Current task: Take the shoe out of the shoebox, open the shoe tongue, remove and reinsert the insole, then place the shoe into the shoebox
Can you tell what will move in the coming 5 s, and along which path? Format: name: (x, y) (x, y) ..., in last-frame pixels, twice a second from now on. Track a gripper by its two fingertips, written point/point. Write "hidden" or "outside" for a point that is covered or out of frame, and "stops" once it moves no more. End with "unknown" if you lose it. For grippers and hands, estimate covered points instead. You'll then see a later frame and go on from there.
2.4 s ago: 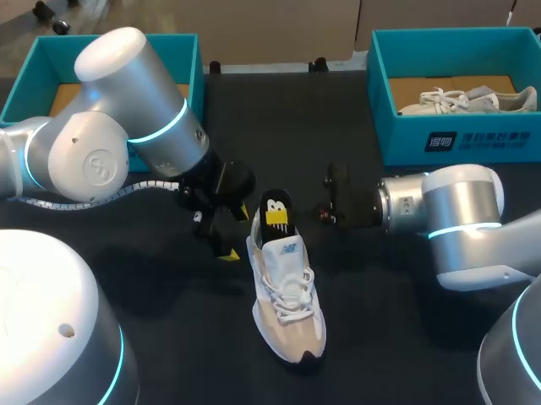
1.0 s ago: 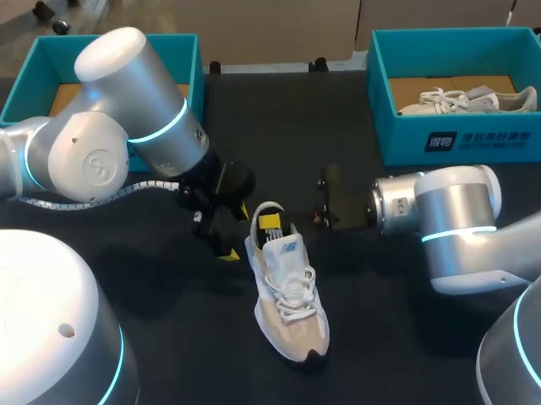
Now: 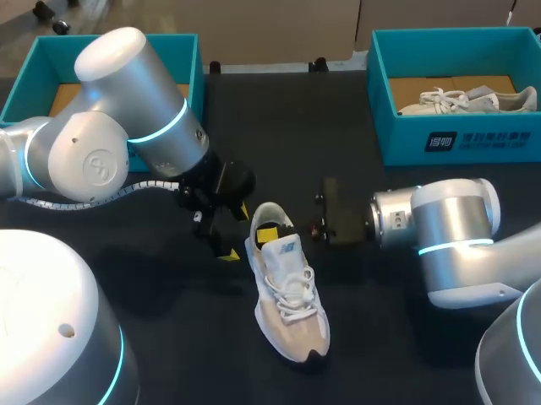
robot's left gripper: (243, 222)/(235, 257) (243, 222)/(235, 257) (229, 215)/(217, 249) (189, 188)/(179, 222) (161, 174)/(146, 207) (148, 155)/(129, 187) (149, 151)/(128, 182) (123, 129)/(92, 158) (121, 126)/(88, 155) (120, 128)/(86, 157) (116, 131)/(79, 159)
robot's right gripper: (257, 237)/(259, 236) (255, 226)/(258, 223) (259, 216)/(262, 212) (265, 189)/(269, 188) (281, 162)/(284, 165) (283, 151)/(283, 151) (279, 150)/(279, 150) (256, 178)/(256, 178) (255, 187)/(255, 187) (255, 202)/(255, 202) (270, 226)/(270, 226)

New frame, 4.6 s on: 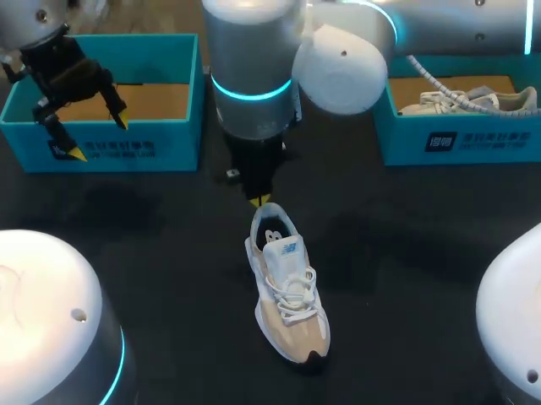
robot's right gripper: (258, 205)/(258, 205) (276, 230)/(276, 230) (282, 236)/(282, 236) (278, 241)/(278, 241) (284, 246)/(284, 246) (276, 239)/(276, 239) (277, 243)/(277, 243) (274, 240)/(274, 240) (289, 234)/(289, 234) (285, 245)/(285, 245) (283, 251)/(283, 251)

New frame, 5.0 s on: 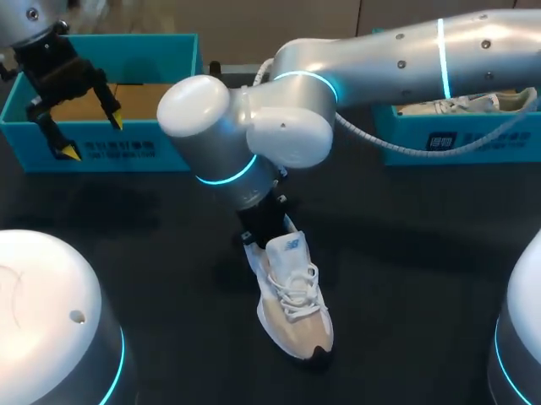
robot's right gripper: (283, 251)/(283, 251) (280, 251)/(280, 251) (281, 236)/(281, 236) (277, 252)/(282, 250) (259, 263)/(294, 247) (259, 270)/(302, 253) (261, 280)/(308, 263) (282, 266)/(298, 260) (284, 258)/(291, 254) (283, 256)/(293, 251) (280, 251)/(289, 246)

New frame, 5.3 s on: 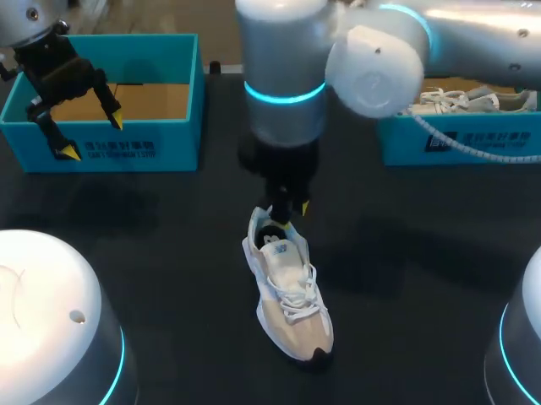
white and beige sneaker: (289, 283) (289, 283) (289, 283) (289, 283) (289, 283) (289, 283) (289, 283) (291, 281) (296, 262) (341, 212) (371, 187)
black insole with white logo: (288, 289) (288, 289) (288, 289) (288, 289) (288, 289) (288, 289) (288, 289) (290, 286) (295, 268) (340, 217) (370, 193)
robot's right gripper: (286, 229)/(297, 217) (281, 215)/(288, 177) (284, 218)/(268, 181) (277, 219)/(260, 184) (271, 227)/(256, 194) (270, 234)/(257, 201) (270, 234)/(259, 209) (264, 226)/(260, 216) (268, 208)/(266, 203) (303, 152)/(300, 147) (322, 135)/(319, 129)

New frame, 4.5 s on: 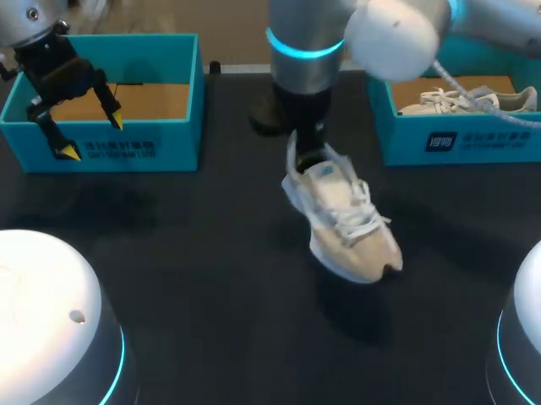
white and beige sneaker: (341, 212) (371, 187) (407, 134) (442, 87) (467, 62) (482, 36) (482, 11) (487, 6) (486, 0) (478, 0) (472, 0)
black insole with white logo: (340, 217) (370, 193) (406, 140) (435, 99) hidden hidden hidden hidden hidden hidden hidden
robot's left gripper: (116, 130)/(80, 158) (113, 124)/(81, 153) (88, 81)/(74, 108) (72, 69)/(80, 90) (58, 67)/(87, 83) (30, 62)/(72, 65) (23, 67)/(68, 58) stops
robot's right gripper: (303, 152)/(300, 147) (322, 135)/(319, 129) (366, 68)/(363, 63) (398, 39)/(395, 34) (425, 15)/(423, 10) outside outside outside outside outside outside

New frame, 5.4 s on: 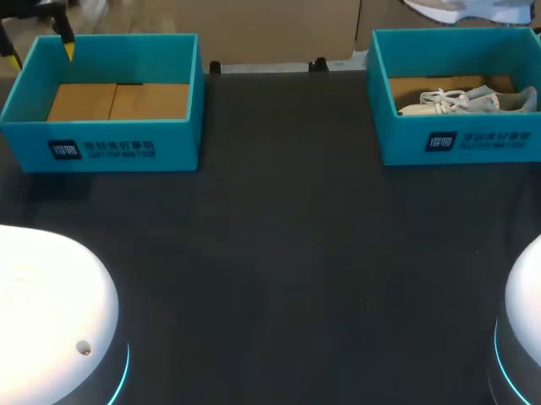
white and beige sneaker: (467, 0) (460, 18) (462, 25) (464, 37) (465, 48) (464, 52) (462, 61) (459, 69) (456, 75) stops
robot's right gripper: outside (522, 20)/(528, 19) (524, 26)/(529, 24) (526, 42)/(531, 41) (525, 43)/(531, 41) (525, 45)/(531, 44) (520, 56)/(525, 55) (518, 63)/(524, 62) (514, 73)/(519, 72) (512, 78)/(517, 77) (513, 79)/(518, 78)

